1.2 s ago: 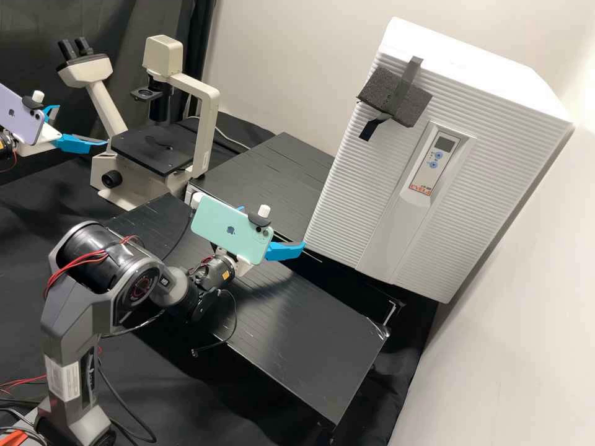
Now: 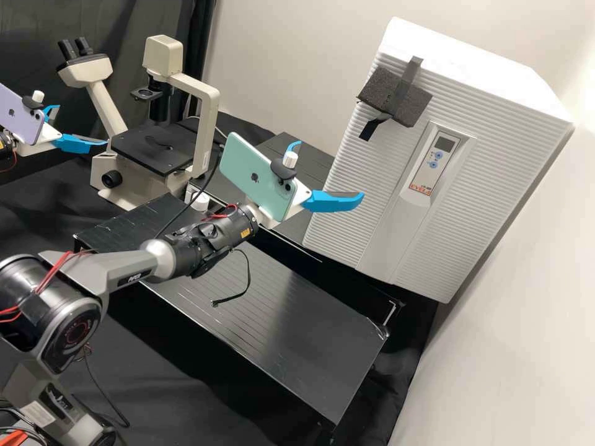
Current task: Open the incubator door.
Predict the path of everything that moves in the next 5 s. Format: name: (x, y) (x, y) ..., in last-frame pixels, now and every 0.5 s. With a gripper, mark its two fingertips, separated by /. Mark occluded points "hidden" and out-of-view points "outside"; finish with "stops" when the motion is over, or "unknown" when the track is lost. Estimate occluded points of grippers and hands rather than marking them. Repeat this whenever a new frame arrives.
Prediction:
white ribbed incubator door: (428, 177) (428, 177) (428, 177) (428, 177) (428, 177) (428, 177) (428, 177) (428, 178) (427, 179) (427, 182) (430, 193)
robot's right gripper: (355, 200)/(295, 149) (370, 185)/(314, 135) (370, 192)/(316, 145) (363, 181)/(330, 151) (364, 182)/(331, 153) (364, 184)/(331, 155) (362, 184)/(329, 156) (362, 184)/(328, 157) (367, 190)/(332, 161) (368, 204)/(331, 172) (377, 253)/(323, 188)

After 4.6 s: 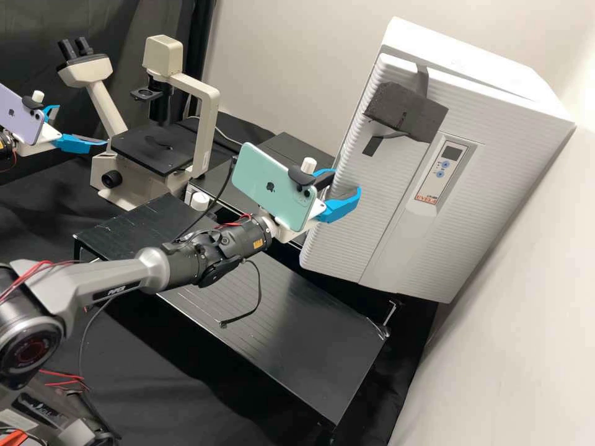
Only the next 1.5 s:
white ribbed incubator door: (427, 184) (431, 196) (444, 211) (453, 220)
robot's right gripper: (371, 216)/(323, 173) (378, 261)/(326, 194) (381, 310)/(352, 226) (352, 291)/(323, 199)

